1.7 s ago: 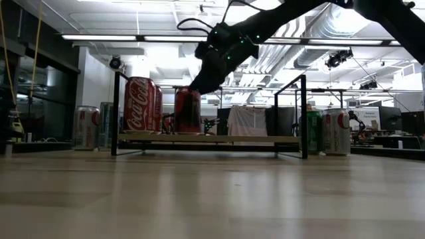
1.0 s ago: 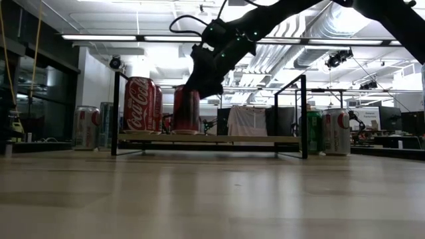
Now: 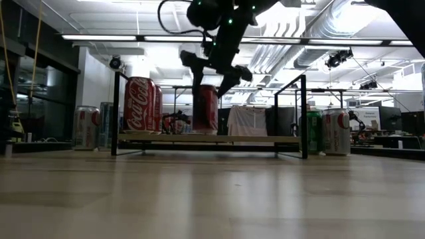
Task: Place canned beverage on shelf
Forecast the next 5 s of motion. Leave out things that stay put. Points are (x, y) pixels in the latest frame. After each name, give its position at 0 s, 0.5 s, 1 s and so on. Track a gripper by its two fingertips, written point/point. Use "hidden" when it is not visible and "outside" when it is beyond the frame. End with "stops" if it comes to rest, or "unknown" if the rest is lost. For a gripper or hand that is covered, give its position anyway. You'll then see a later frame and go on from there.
red Coca-Cola can: (205, 110) (199, 111) stops
robot's right gripper: (196, 95)/(216, 99) (190, 97)/(211, 102) (185, 96)/(207, 103) (183, 92)/(210, 101) (191, 63)/(215, 73) (186, 54)/(203, 68) (200, 67)/(201, 78) (196, 90)/(194, 97) (193, 94)/(194, 100) (192, 93)/(208, 96) (189, 98)/(209, 102)

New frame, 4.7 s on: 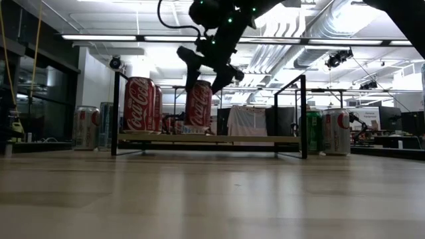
robot's right gripper: (189, 92)/(208, 96) (188, 98)/(208, 103) (186, 98)/(205, 103) (182, 97)/(204, 102) (182, 92)/(205, 98) (203, 58)/(223, 66) (247, 66)/(259, 69) (232, 87)/(233, 87) (210, 106)/(210, 106) (204, 99)/(204, 99) (200, 92)/(200, 92)

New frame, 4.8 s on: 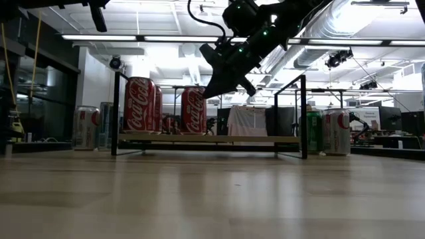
red Coca-Cola can: (194, 111) (193, 111) (193, 111) (192, 111) (192, 111) (192, 111) (190, 111) (189, 111) (184, 111) (174, 112) (172, 112)
robot's right gripper: (204, 98)/(204, 98) (199, 89)/(199, 89) (197, 73)/(197, 73) (228, 106)/(228, 106) (208, 114)/(208, 114) (197, 105)/(197, 105) (202, 105)/(202, 105) (202, 108)/(202, 108) (198, 107)/(198, 107) (180, 100)/(180, 100) (188, 107)/(188, 107)

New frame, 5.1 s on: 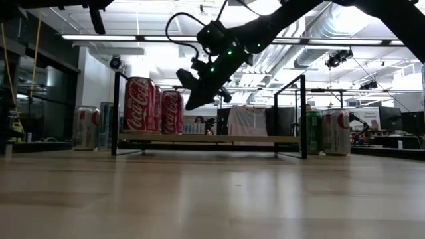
red Coca-Cola can: (172, 112) (166, 113) (166, 113) (165, 113) (163, 113) (161, 113) stops
robot's right gripper: (187, 109)/(187, 109) (177, 102)/(177, 102) (181, 104)/(181, 104) (176, 97)/(176, 97) (169, 96)/(169, 96) (189, 83)/(189, 83) (212, 8)/(212, 8) outside outside (286, 4)/(286, 4) (317, 65)/(331, 67)

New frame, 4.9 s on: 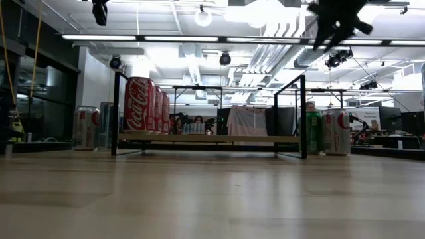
robot's right gripper: (315, 53)/(324, 55) (320, 101)/(337, 102) (325, 120)/(340, 117) (338, 120)/(342, 118) (336, 120)/(336, 119) (337, 120)/(351, 116) (330, 119)/(350, 116) (324, 110)/(343, 108) (332, 118)/(351, 115) (328, 117)/(346, 115) (328, 118)/(346, 115)

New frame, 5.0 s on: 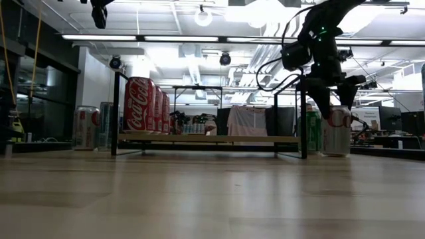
robot's right gripper: (328, 118)/(346, 115) (326, 118)/(347, 114) (327, 107)/(340, 108) (319, 98)/(324, 101) (344, 101)/(328, 107) (346, 119)/(328, 120) (339, 119)/(335, 119) (328, 119)/(347, 118) (323, 120)/(344, 119) (322, 120)/(344, 119) (311, 100)/(323, 103)

